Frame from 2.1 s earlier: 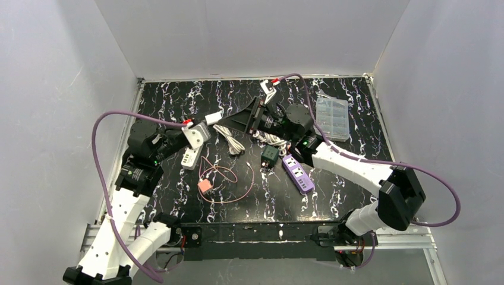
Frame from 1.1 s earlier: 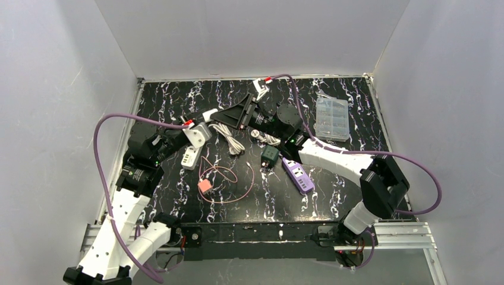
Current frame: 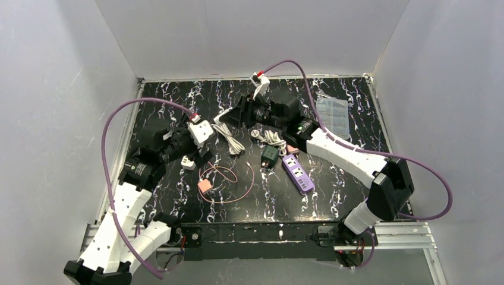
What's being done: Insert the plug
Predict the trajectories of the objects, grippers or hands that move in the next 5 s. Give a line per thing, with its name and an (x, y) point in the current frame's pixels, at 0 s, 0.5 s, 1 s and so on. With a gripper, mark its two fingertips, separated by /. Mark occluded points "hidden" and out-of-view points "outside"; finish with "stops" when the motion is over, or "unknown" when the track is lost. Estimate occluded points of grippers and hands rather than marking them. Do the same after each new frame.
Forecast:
white plug adapter: (223, 117) (228, 118) (234, 120) (231, 131) (228, 138) hidden hidden hidden hidden hidden hidden
white power strip: (193, 149) (193, 149) (193, 149) (198, 145) (201, 142) stops
left gripper: (209, 157)/(197, 161) (194, 150)/(185, 151) (179, 144)/(174, 142) (186, 142)/(180, 142) (191, 139)/(185, 141) (191, 134)/(185, 135) (188, 129)/(181, 130) (177, 128)/(170, 128) (179, 133)/(170, 134) (181, 139)/(172, 139) (180, 135)/(172, 135)
right gripper: (220, 120)/(223, 115) (226, 123)/(229, 118) (231, 126)/(235, 121) (229, 134)/(234, 130) (223, 140)/(228, 137) (210, 140)/(215, 137) (200, 141)/(205, 139) (196, 143)/(203, 141) stops

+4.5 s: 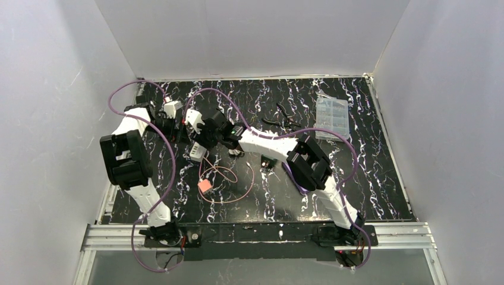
white power strip: (201, 142) (201, 142) (201, 142) (201, 141) (206, 143) (213, 146) stops
bundled white power cord: (234, 140) (234, 140) (234, 140) (234, 140) (237, 142) (243, 145) stops
left gripper: (181, 139)/(172, 139) (180, 135)/(172, 135) (179, 130)/(171, 130) (189, 123)/(181, 125) (198, 132)/(191, 133) (200, 139)/(192, 138) (196, 144)/(185, 131) (198, 149)/(184, 120) (204, 140)/(197, 112) (206, 135)/(201, 105) (209, 135)/(202, 112)
right gripper: (196, 143)/(202, 142) (196, 143)/(202, 142) (196, 143)/(202, 142) (198, 145)/(204, 143) (203, 147)/(210, 145) (212, 146)/(217, 144) (213, 134)/(217, 130) (213, 121)/(215, 115) (213, 125)/(215, 118) (213, 128)/(215, 121) (213, 129)/(215, 123)

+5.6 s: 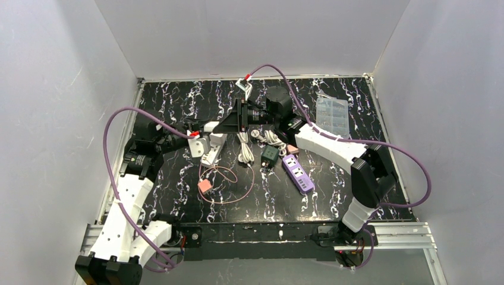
white plug adapter: (212, 127) (210, 122) (208, 117) (215, 119) (223, 121) (233, 128) hidden hidden hidden hidden hidden
left gripper: (211, 134)/(204, 120) (210, 128)/(204, 117) (209, 123)/(204, 114) (208, 135)/(200, 133) (207, 150)/(196, 156) (198, 147)/(187, 155) (197, 152)/(187, 157) stops
right gripper: (213, 131)/(216, 125) (210, 126)/(212, 120) (207, 121)/(209, 116) (213, 123)/(216, 118) (221, 125)/(224, 120) (228, 134)/(232, 130) (218, 142)/(223, 139) (210, 147)/(216, 145) (208, 146)/(214, 144) stops

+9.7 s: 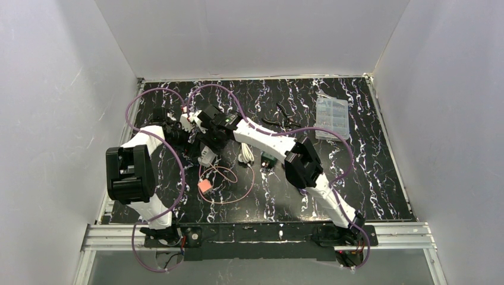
left gripper: (200, 153)/(191, 155) (196, 145)/(184, 152) (191, 140)/(181, 136) (198, 145)/(186, 117) (198, 125)/(194, 117) (200, 123)/(196, 115) (200, 123)/(196, 115) (200, 124)/(195, 116) (200, 124)/(195, 116) (199, 124)/(195, 115) (200, 133)/(194, 117)
right gripper: (206, 145)/(213, 143) (205, 135)/(210, 130) (204, 123)/(208, 117) (199, 125)/(202, 119) (198, 124)/(202, 118) (199, 124)/(200, 115) (212, 122)/(210, 112) (228, 120)/(221, 109) (217, 119)/(209, 108) (204, 120)/(200, 111) (198, 122)/(195, 114)

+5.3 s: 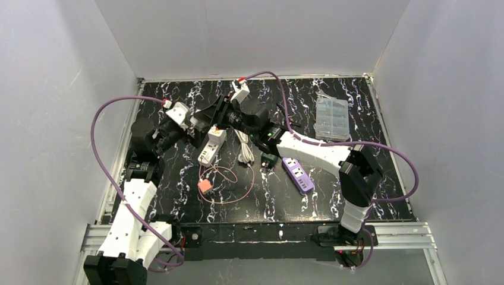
left gripper: (200, 143)/(194, 119) (202, 144)/(189, 155) (199, 145)/(187, 152) (198, 147)/(187, 151) (198, 147)/(187, 151) (198, 149)/(187, 153) (198, 154)/(187, 157) (197, 156)/(188, 159) stops
right gripper: (198, 124)/(195, 116) (219, 127)/(223, 121) (217, 137)/(220, 133) (209, 147)/(213, 143) stops

